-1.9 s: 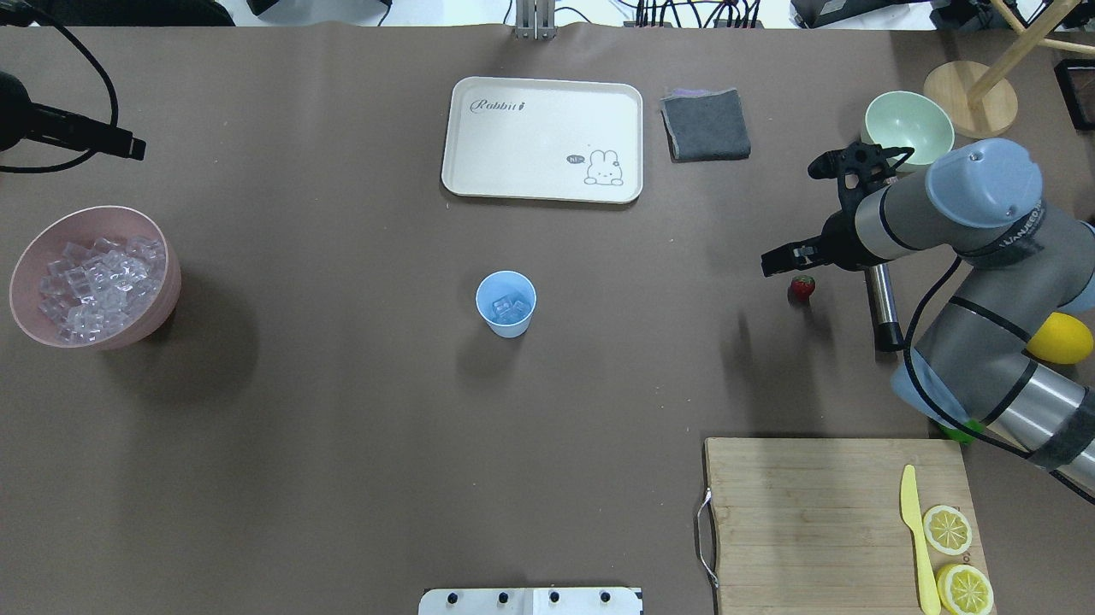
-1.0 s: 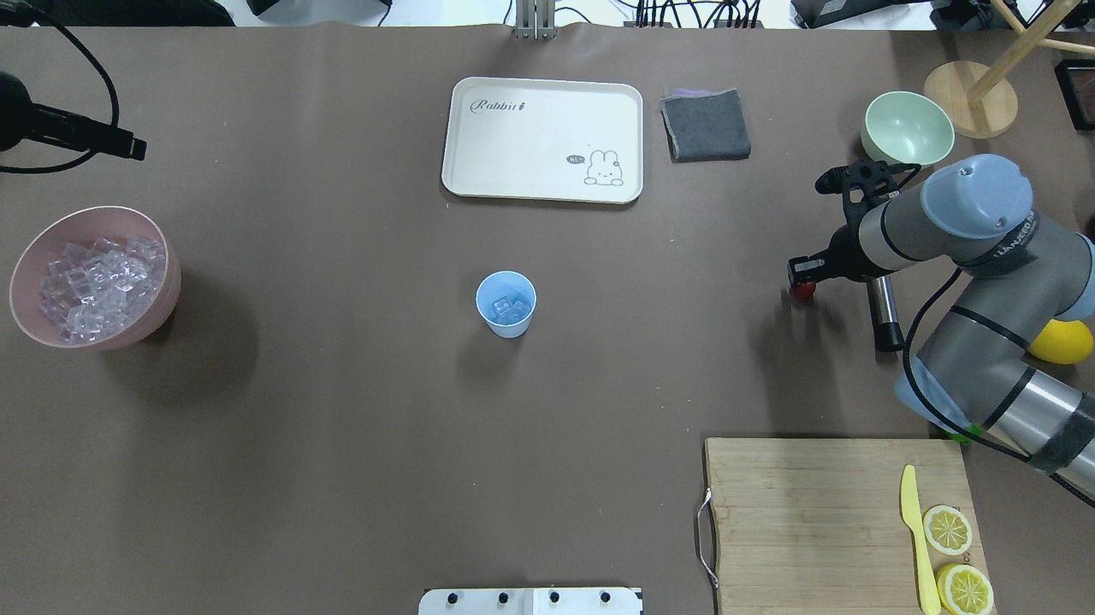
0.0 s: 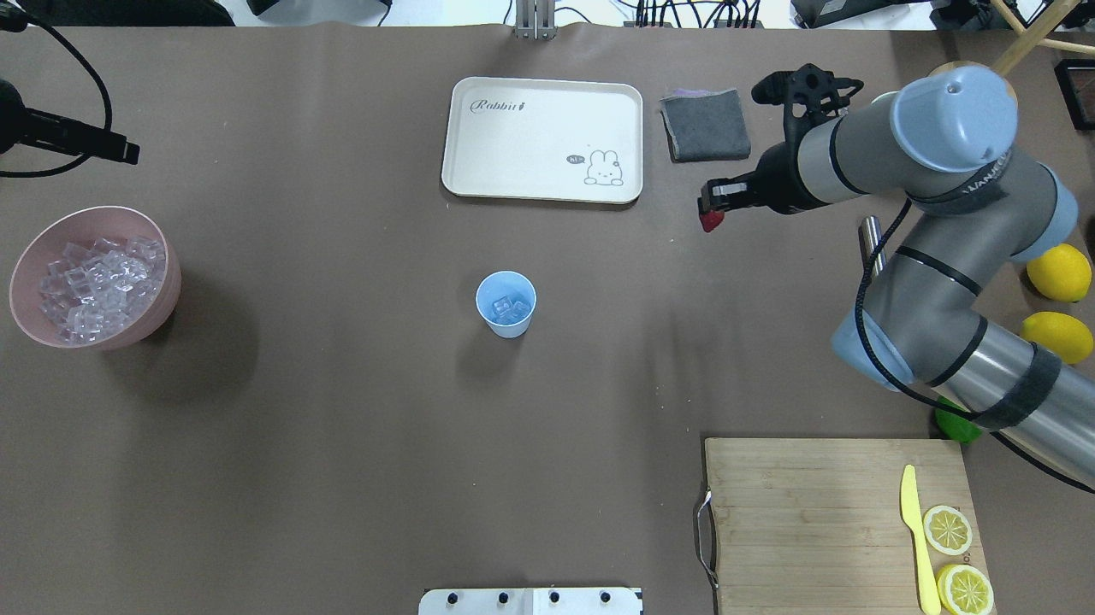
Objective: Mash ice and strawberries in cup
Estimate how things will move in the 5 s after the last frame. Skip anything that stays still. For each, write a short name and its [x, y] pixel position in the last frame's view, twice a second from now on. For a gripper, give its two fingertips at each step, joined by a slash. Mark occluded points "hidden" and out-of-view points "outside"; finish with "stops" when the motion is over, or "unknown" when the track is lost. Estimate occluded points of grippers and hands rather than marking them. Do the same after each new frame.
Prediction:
red strawberry: [712, 219] [620, 251] [528, 282] [506, 299] [500, 311] stops
robot's left gripper: [66, 138]/[135, 154] [61, 140]/[130, 154] [58, 142]/[127, 155] [58, 142]/[128, 155] [59, 143]/[128, 156] [65, 141]/[134, 154] [77, 135]/[145, 150] [110, 149]/[175, 167] [119, 151]/[183, 169] [129, 140]/[192, 160] [129, 139]/[193, 158]
robot's right gripper: [697, 210]/[716, 208] [540, 238]/[561, 237] [503, 271]/[524, 269] [491, 281]/[512, 278] [484, 286]/[524, 280] [548, 254]/[613, 249] [746, 190]/[813, 195] [832, 204]/[896, 204] [843, 219]/[903, 220] [846, 231]/[905, 232] [844, 244]/[903, 245]

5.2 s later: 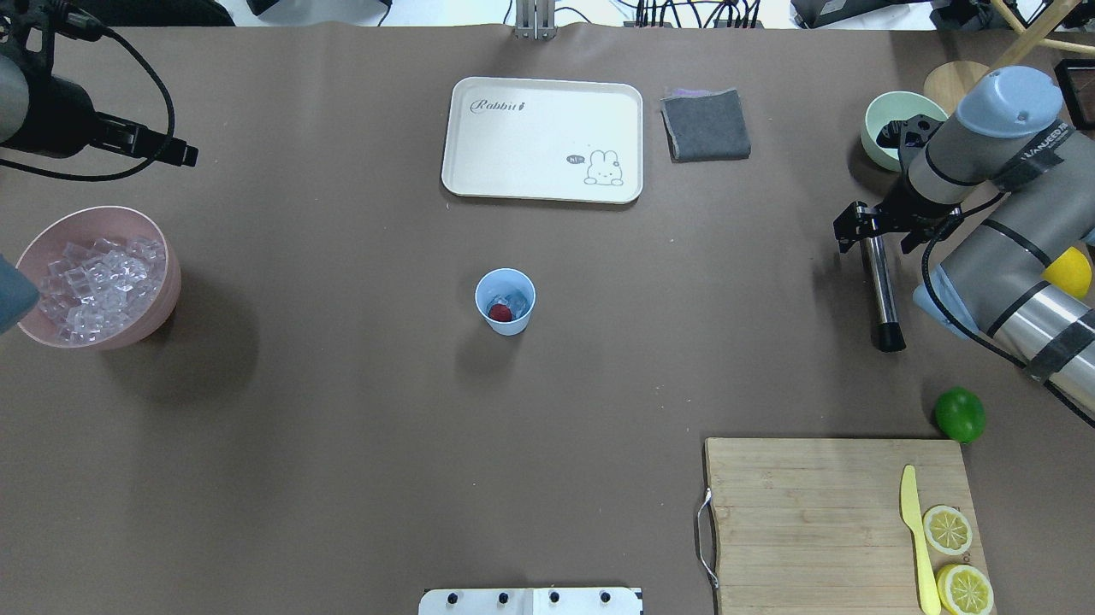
steel muddler with black tip: [881, 284] [881, 284] [898, 251] [900, 178] [795, 94] [629, 108] [515, 153] [487, 193] [489, 209] [501, 217] [504, 226]
robot's left gripper: [131, 137]/[194, 157] [134, 133]/[197, 153] [138, 129]/[201, 149] [128, 122]/[192, 141] outside/[32, 108] outside outside outside outside outside outside
robot's right gripper: [840, 250]/[898, 250] [852, 259]/[880, 258] [873, 233]/[891, 233] [873, 149]/[891, 149] [773, 51]/[791, 48] [576, 55]/[595, 47] [481, 117]/[500, 106] [451, 170]/[471, 159] [463, 178]/[482, 165] [479, 193]/[498, 179] [482, 201]/[501, 187]

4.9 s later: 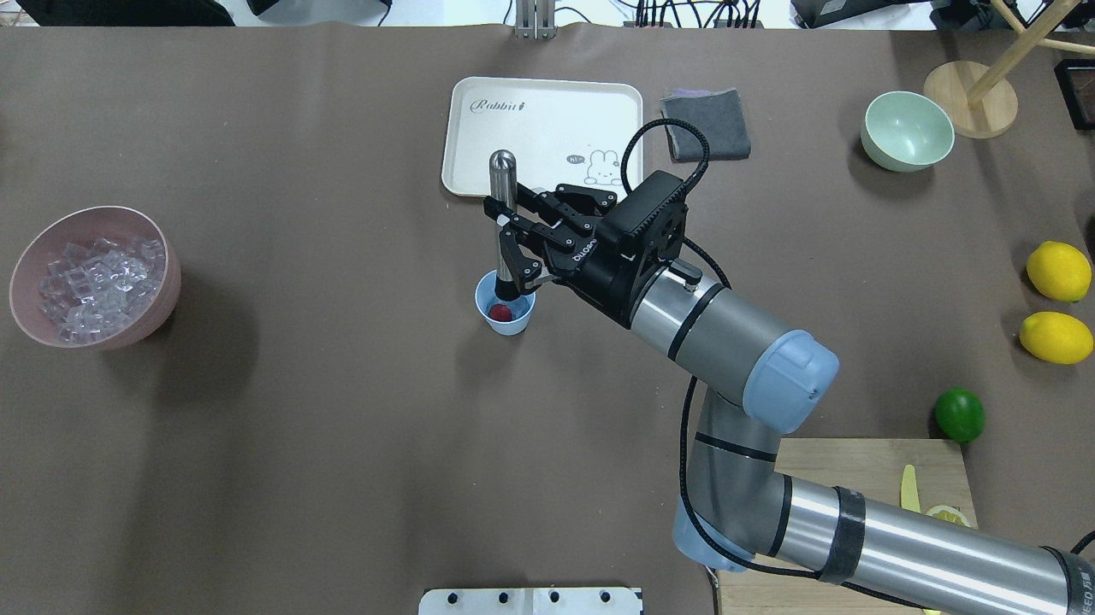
red strawberry: [500, 313] [500, 313] [500, 313] [500, 313] [501, 317] [510, 337] hidden [505, 309] stops
steel muddler with black tip: [505, 226] [499, 229] [495, 231] [496, 241] [498, 257] [495, 271] [483, 249] [473, 218] [470, 189] [491, 199] [505, 222]
robot's right gripper: [482, 201]/[501, 187] [478, 204]/[498, 190] [471, 208]/[490, 194] [474, 213]/[493, 200] [476, 237]/[495, 225] [470, 249]/[489, 237] [457, 218]/[478, 205] [446, 188]/[467, 176] [438, 154]/[459, 142] [467, 170]/[487, 159] [476, 195]/[495, 184]

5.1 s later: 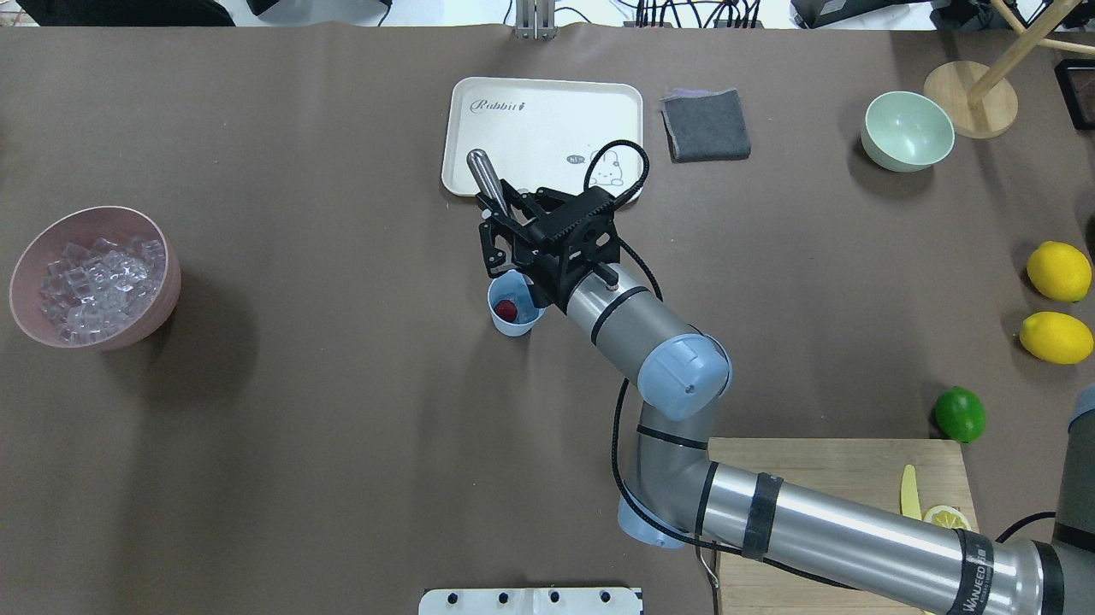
steel muddler with black tip: [506, 226] [492, 201] [492, 209] [488, 228] [471, 226] [468, 211] [468, 194] [465, 168] [522, 85] [696, 36] [822, 75]
robot's right gripper: [475, 196]/[494, 185] [460, 168]/[480, 157] [461, 172]/[481, 161] [454, 197]/[473, 186] [429, 191]/[448, 180] [438, 197]/[456, 186] [443, 193]/[462, 183] [430, 130]/[451, 120] [469, 44]/[492, 33] outside [810, 46]/[829, 41]

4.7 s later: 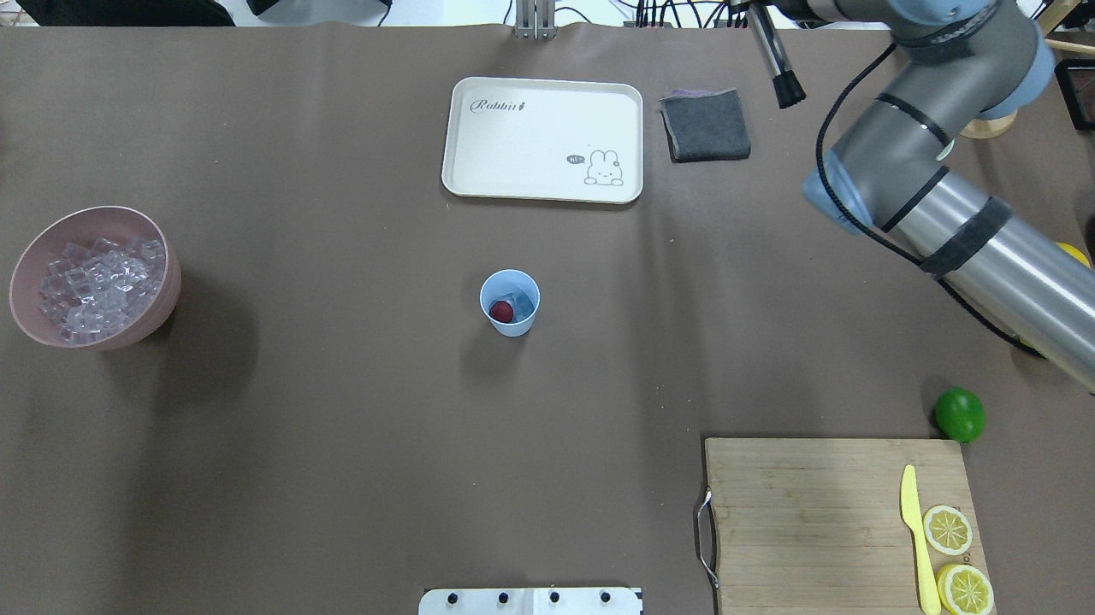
steel muddler with black tip: [761, 24] [852, 101] [935, 176] [924, 216] [914, 253] [907, 268] [898, 273] stops
robot's right gripper: outside [839, 78]/[858, 75] [905, 146]/[923, 146] [909, 187]/[928, 187] [882, 227]/[900, 226] [880, 241]/[898, 240] [863, 235]/[908, 234] [907, 183]/[973, 185] outside outside outside

